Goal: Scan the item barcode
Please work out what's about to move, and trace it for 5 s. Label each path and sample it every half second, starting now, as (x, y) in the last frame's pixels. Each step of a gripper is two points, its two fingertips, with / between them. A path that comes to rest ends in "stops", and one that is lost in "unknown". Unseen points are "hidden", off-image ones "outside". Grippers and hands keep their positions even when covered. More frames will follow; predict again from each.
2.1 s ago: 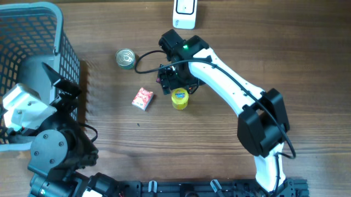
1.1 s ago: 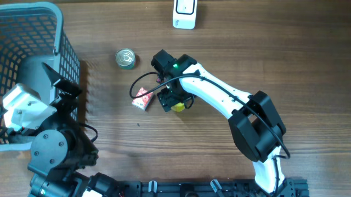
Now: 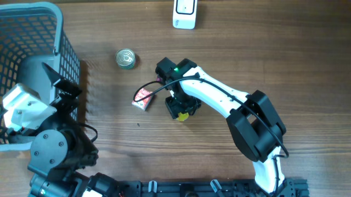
yellow bottle: (182, 111) (179, 119) (174, 126) (171, 128) (173, 118) (178, 104) (179, 87) (181, 65) (182, 37) (182, 13) (183, 9)
robot's right gripper: (176, 117)/(190, 111) (174, 123)/(189, 120) (166, 128)/(181, 129) (159, 133)/(174, 137) (166, 114)/(179, 121) (168, 104)/(181, 111) (174, 90)/(187, 92) (175, 68)/(188, 67) (177, 40)/(190, 36) (178, 15)/(193, 12) (178, 6)/(193, 3)

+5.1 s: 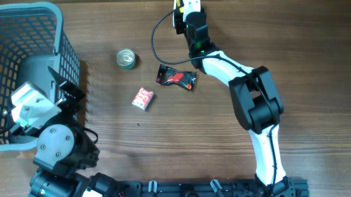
yellow bottle: (183, 8) (185, 10) hidden (213, 7) (264, 13) (341, 30) hidden hidden hidden (345, 101) (342, 103)
robot's left gripper: (11, 98)/(49, 70) (12, 99)/(50, 71) (12, 99)/(50, 72) (13, 100)/(52, 73) (14, 100)/(53, 74) (14, 100)/(53, 74) (14, 100)/(53, 74) (14, 101)/(53, 75) (16, 102)/(55, 77) stops
robot's right gripper: (178, 7)/(192, 4) (181, 12)/(195, 9) (181, 19)/(194, 15) (196, 5)/(212, 2) (255, 22)/(271, 24) (313, 51)/(326, 61) outside outside (347, 91)/(350, 106) (339, 97)/(342, 112) (338, 92)/(343, 114)

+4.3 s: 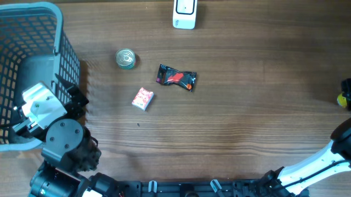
yellow bottle: (347, 100) (344, 102) (341, 104) stops
robot's right gripper: (345, 92)/(349, 107) (338, 94)/(341, 114) (334, 91)/(340, 116) (339, 81)/(346, 108) (232, 45)/(256, 54) (189, 85)/(210, 75) (185, 82)/(204, 69) (183, 79)/(199, 60) (178, 92)/(191, 71) (176, 99)/(190, 80) (172, 83)/(178, 58)

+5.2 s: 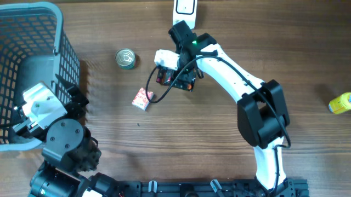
black and red snack packet: (176, 78) (176, 78) (175, 78) (175, 78) (173, 79) (170, 81) (163, 87) (175, 66) (180, 56) stops
robot's right gripper: (175, 86)/(179, 63) (178, 87)/(183, 65) (177, 89)/(180, 69) (177, 84)/(178, 70) (177, 81)/(179, 73) (172, 86)/(174, 80) (165, 92)/(167, 87) (174, 67)/(174, 66) (179, 57)/(178, 60) (178, 54)/(178, 60) (177, 51)/(178, 58)

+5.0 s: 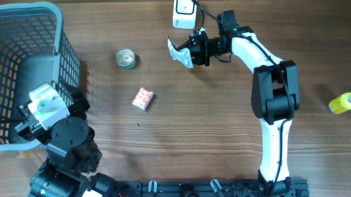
black and red snack packet: (180, 54) (181, 57) (183, 62) (175, 71) (167, 76) (165, 78) (162, 80) (158, 81) (155, 84) (153, 87) (151, 83)
small red and white pack: (143, 99) (143, 99) (143, 99) (143, 99) (139, 101) (134, 103) (129, 106) stops
robot's left gripper: (18, 105)/(58, 83) (18, 105)/(58, 83) (19, 105)/(59, 83) (33, 97)/(74, 81) (33, 98)/(74, 82) stops
robot's right gripper: (177, 51)/(178, 58) (177, 50)/(178, 57) (179, 60)/(182, 66) (173, 69)/(175, 75) (166, 73)/(170, 81) (171, 70)/(177, 81) (174, 73)/(188, 78) (162, 74)/(171, 78) (167, 87)/(167, 87) (165, 89)/(165, 89) (160, 82)/(160, 82)

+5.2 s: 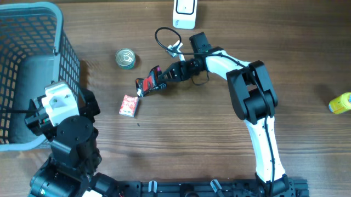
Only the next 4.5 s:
black and red snack packet: (150, 82) (141, 85) (137, 89) (144, 94) stops
small red and white pack: (129, 106) (127, 107) (124, 112) hidden hidden hidden hidden hidden hidden (118, 123)
robot's left gripper: (34, 100)/(75, 85) (34, 100)/(75, 85) (61, 95)/(100, 88) (118, 102)/(145, 93) (110, 108)/(137, 94) (112, 103)/(142, 102) (109, 108)/(140, 108) (106, 109)/(137, 108) (101, 110)/(134, 109) (102, 108)/(134, 107)
robot's right gripper: (159, 79)/(159, 79) (147, 81)/(147, 81) (143, 79)/(143, 79) (140, 72)/(140, 72) (154, 60)/(153, 61) (164, 59)/(164, 66) (168, 78)/(169, 85) (149, 95)/(151, 98) (148, 95)/(152, 96) (164, 93)/(180, 86)

